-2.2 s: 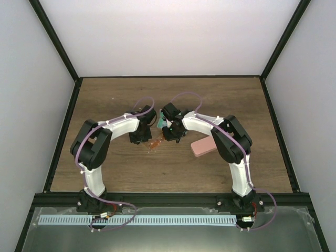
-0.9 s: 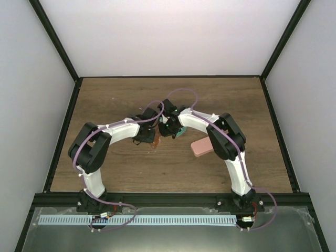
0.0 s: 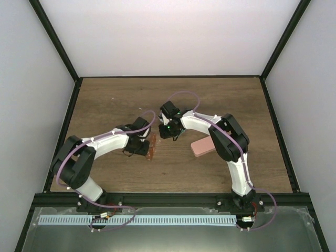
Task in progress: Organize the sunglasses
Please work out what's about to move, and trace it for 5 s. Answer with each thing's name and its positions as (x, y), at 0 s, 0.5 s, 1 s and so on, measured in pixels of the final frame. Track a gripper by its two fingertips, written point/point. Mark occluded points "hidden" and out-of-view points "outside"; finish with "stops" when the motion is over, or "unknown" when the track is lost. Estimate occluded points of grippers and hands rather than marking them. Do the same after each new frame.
left gripper: (147, 153)/(146, 154) (150, 151)/(149, 153) (143, 155)/(142, 157) (142, 154)/(141, 156) (148, 150)/(147, 152) (149, 146)/(148, 148) (146, 141)/(145, 143) (144, 138)/(144, 140) (142, 143)/(142, 145) (139, 150)/(138, 152) (137, 153)/(136, 155)
right gripper: (161, 137)/(163, 139) (160, 139)/(162, 141) (160, 140)/(162, 142) (158, 143)/(160, 145) (156, 148)/(158, 150) (155, 148)/(157, 150) (154, 145)/(156, 147) (153, 147)/(155, 148) (151, 148)/(154, 150) (153, 128)/(159, 129) (151, 138)/(162, 137)

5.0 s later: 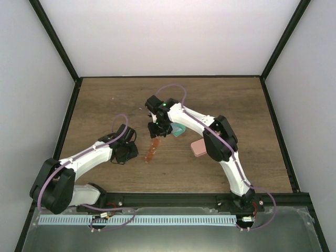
pink translucent sunglasses: (152, 150) (152, 150) (160, 151) (161, 144) (161, 137) (162, 129) (163, 118) (160, 115) (159, 112) (158, 109) (157, 109)
left gripper: (137, 153)/(136, 155) (136, 154)/(135, 156) (136, 155)/(135, 157) (141, 152)/(137, 156) (146, 148)/(140, 155) (150, 142)/(142, 152) (148, 130)/(146, 143) (151, 121)/(151, 133) (153, 119)/(155, 129) (153, 115)/(155, 125) (152, 114)/(152, 124)
right gripper: (151, 138)/(162, 137) (151, 141)/(163, 139) (156, 142)/(161, 141) (158, 133)/(162, 134) (159, 125)/(163, 126) (161, 116)/(164, 118) (164, 104)/(166, 106) (162, 101)/(163, 103) (160, 99)/(161, 101) (159, 96)/(159, 98) (158, 96)/(159, 98)

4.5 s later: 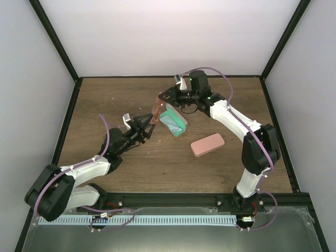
pink translucent sunglasses: (158, 109) (157, 109) (157, 109) (156, 110) (156, 109) (156, 108) (154, 108) (151, 108) (146, 109) (143, 110) (142, 110)
left gripper: (153, 114)/(155, 124) (152, 114)/(152, 124) (152, 114)/(151, 124) (151, 112)/(151, 125) (151, 113)/(153, 124) (152, 114)/(152, 122) (150, 113)/(149, 116) (146, 113)/(146, 115) (142, 114)/(142, 116) (139, 114)/(138, 116) (138, 113)/(137, 115)
right gripper: (159, 96)/(159, 98) (158, 96)/(159, 98) (158, 96)/(159, 98) (158, 96)/(159, 99) (158, 96)/(159, 98) (158, 96)/(159, 99) (158, 96)/(161, 100) (160, 97)/(163, 102) (167, 100)/(170, 105) (172, 104)/(175, 109) (172, 109)/(177, 118)

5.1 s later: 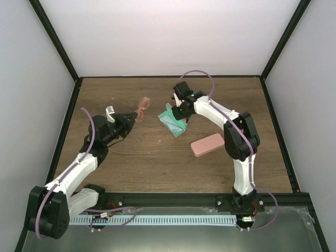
pink translucent sunglasses: (142, 110) (142, 110) (144, 111) (144, 112) (151, 113) (158, 114) (160, 120) (161, 122) (161, 124) (161, 125) (163, 126)
green-lined glasses case: (173, 120) (170, 128) (166, 142) stops
left gripper: (138, 113)/(137, 115) (137, 113)/(137, 115) (139, 114)/(138, 117) (139, 115)/(139, 118) (144, 115)/(144, 118) (148, 116)/(148, 118) (149, 122)/(149, 124) stops
right gripper: (172, 110)/(177, 119) (171, 120)/(177, 129) (166, 139)/(175, 147) (167, 134)/(176, 143) (176, 118)/(181, 128) (187, 105)/(188, 107) (181, 110)/(181, 112) (175, 113)/(176, 114) (174, 114)/(175, 115) stops

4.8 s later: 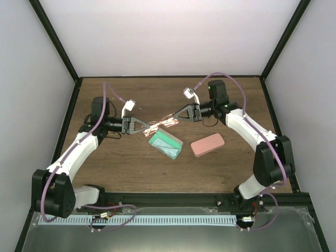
pink translucent sunglasses: (161, 125) (165, 126) (168, 127) (178, 118) (186, 110) (187, 109) (189, 108) (190, 112) (181, 130) (172, 145) (171, 144)
left gripper: (150, 125)/(150, 127) (146, 120)/(145, 122) (142, 115)/(141, 117) (156, 144)/(155, 146) (172, 167)/(171, 169) (179, 160)/(177, 161) (180, 156)/(179, 158) (177, 149)/(176, 152) (164, 138)/(163, 140) (152, 128)/(152, 130) (152, 130)/(151, 132)
right gripper: (173, 115)/(173, 117) (177, 118)/(177, 119) (181, 120)/(181, 122) (192, 113)/(192, 115) (200, 107)/(200, 108) (201, 106)/(201, 108) (203, 106)/(203, 107) (203, 108)/(203, 110) (192, 124)/(193, 126) (183, 137)/(183, 139) (180, 136)/(181, 139)

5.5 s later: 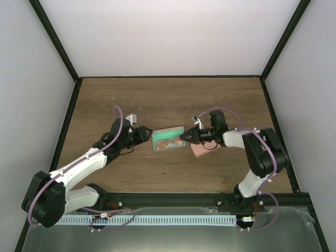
left gripper: (153, 130)/(152, 132) (153, 131)/(152, 133) (154, 131)/(153, 133) (155, 132)/(154, 134) (155, 133)/(155, 135) (156, 133)/(155, 135) (156, 134)/(156, 136) (157, 135)/(156, 137) (158, 132)/(158, 134) (166, 111)/(166, 113) (175, 108)/(175, 110)
right gripper: (180, 136)/(180, 138) (178, 135)/(180, 138) (178, 135)/(180, 138) (179, 135)/(180, 138) (179, 136)/(181, 138) (178, 137)/(180, 139) (177, 136)/(178, 138) (175, 134)/(176, 136) (173, 127)/(174, 129) (172, 123)/(173, 125) (175, 146)/(176, 149)

